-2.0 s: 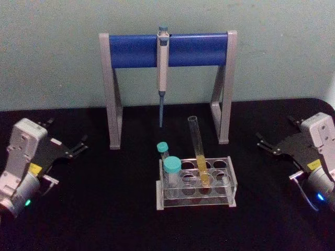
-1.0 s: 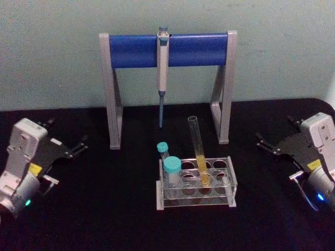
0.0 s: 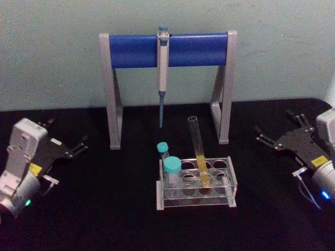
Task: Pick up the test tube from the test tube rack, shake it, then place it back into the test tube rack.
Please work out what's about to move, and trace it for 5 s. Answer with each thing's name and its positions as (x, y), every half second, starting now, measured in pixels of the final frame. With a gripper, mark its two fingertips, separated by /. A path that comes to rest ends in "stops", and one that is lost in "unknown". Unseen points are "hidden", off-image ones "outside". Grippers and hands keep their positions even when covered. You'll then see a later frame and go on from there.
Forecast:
robot's right gripper: (258, 128)/(288, 112) (237, 135)/(265, 113) (206, 147)/(228, 122) (192, 144)/(212, 121) (188, 142)/(207, 120) (188, 143)/(207, 121) (187, 144)/(206, 122) (186, 143)/(205, 122) (186, 143)/(205, 122) (189, 139)/(201, 125) (194, 135)/(198, 130)

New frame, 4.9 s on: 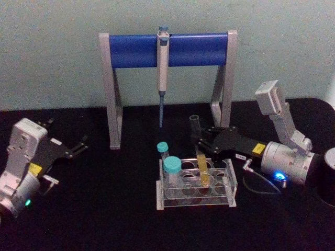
glass test tube with yellow liquid: (200, 153) (200, 153) (201, 152) (207, 135) (214, 119) (215, 111) (209, 117) (220, 121) (226, 125) (217, 127) (208, 128)
robot's right gripper: (194, 135)/(199, 129) (194, 135)/(198, 130) (195, 134)/(199, 129) (201, 122)/(205, 117) (211, 99)/(216, 94) (217, 92)/(223, 88) (208, 99)/(213, 94) (217, 114)/(222, 108) (230, 100)/(235, 95) (214, 94)/(220, 89) (201, 105)/(205, 100)

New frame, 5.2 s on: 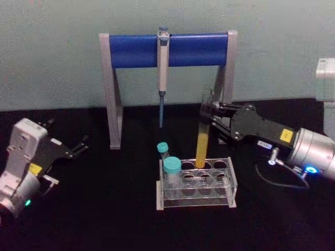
glass test tube with yellow liquid: (204, 129) (223, 127) (227, 111) (213, 109) (205, 120) (236, 120) (232, 106) (220, 109) (214, 119) (210, 128) (206, 138)
robot's right gripper: (203, 112)/(207, 106) (225, 111)/(229, 105) (226, 92)/(231, 87) (207, 92)/(212, 87) (206, 104)/(210, 98) (235, 103)/(240, 97) (231, 86)/(236, 81) (218, 93)/(223, 87) (214, 104)/(218, 99) (208, 114)/(213, 109) (204, 120)/(209, 115)

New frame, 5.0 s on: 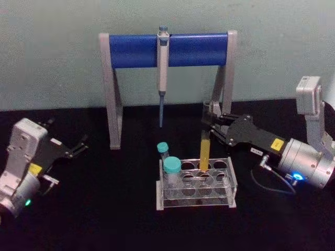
glass test tube with yellow liquid: (206, 138) (205, 140) (205, 143) (205, 145) (204, 150) (203, 154) (203, 155) (202, 155) stops
robot's right gripper: (204, 120)/(209, 115) (203, 123)/(208, 118) (203, 126)/(207, 121) (202, 129)/(206, 123) (201, 133)/(205, 127) (200, 138)/(204, 133) (200, 139)/(204, 134) (199, 140)/(204, 133) (194, 145)/(208, 128) (193, 147)/(210, 126) (213, 116)/(238, 95)

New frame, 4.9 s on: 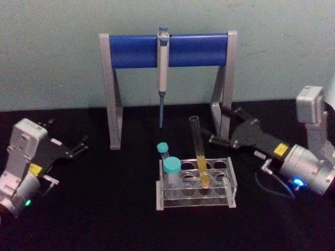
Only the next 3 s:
robot's right gripper: (204, 129)/(225, 107) (243, 111)/(276, 99) (245, 136)/(277, 126) stops

